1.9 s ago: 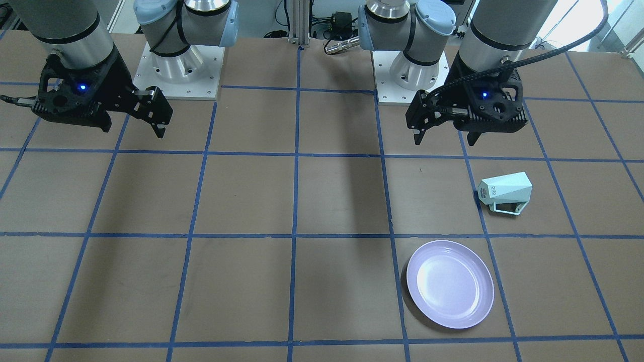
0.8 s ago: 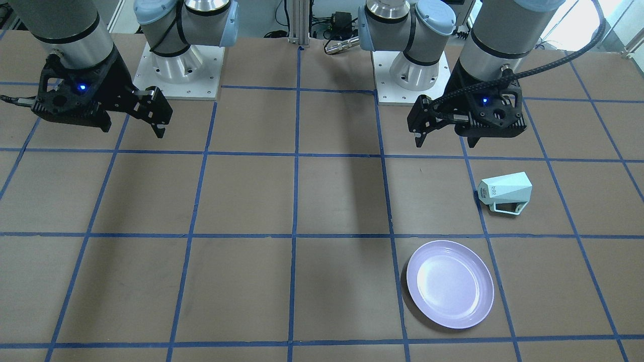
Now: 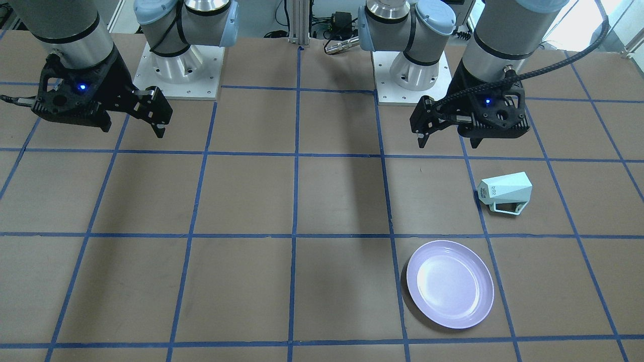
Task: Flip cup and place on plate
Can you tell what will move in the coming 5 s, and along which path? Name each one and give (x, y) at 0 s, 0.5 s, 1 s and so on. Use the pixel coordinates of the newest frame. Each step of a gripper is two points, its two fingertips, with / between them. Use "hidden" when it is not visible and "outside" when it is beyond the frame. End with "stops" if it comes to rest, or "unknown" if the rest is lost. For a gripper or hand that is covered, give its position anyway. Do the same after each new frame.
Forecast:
mint green faceted cup: (505, 192) (505, 192) (505, 192) (505, 192) (505, 192) (505, 192) (505, 192) (506, 193) (506, 194) (517, 197) (532, 201)
robot's left gripper: (469, 146)/(422, 146) (503, 148)/(458, 152) (574, 155)/(535, 156) (582, 159)/(554, 156) (559, 169)/(537, 163) (542, 182)/(524, 176) (529, 189)/(514, 183) (520, 193)/(508, 187) (513, 194)/(505, 191) (517, 196)/(513, 195) (528, 199)/(526, 199)

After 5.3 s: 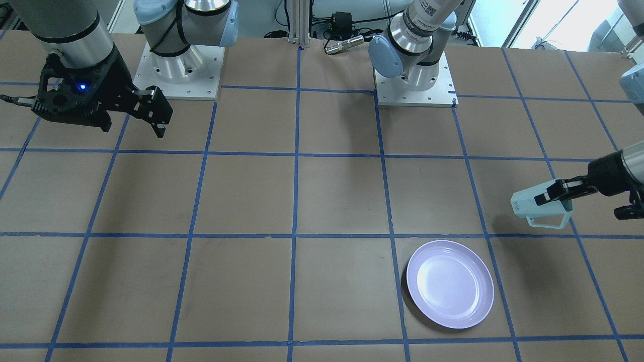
mint green faceted cup: (541, 204) (544, 230) (531, 251) (489, 262) (464, 268) (459, 268) stops
robot's left gripper: (539, 202)/(536, 202) (548, 222)/(544, 222) (521, 243)/(517, 243) (477, 257)/(473, 258) (451, 263)/(447, 263) (448, 267)/(444, 267) (460, 264)/(435, 266) (478, 255)/(436, 256) (491, 232)/(445, 234) (502, 192)/(453, 195) (482, 173)/(434, 176)

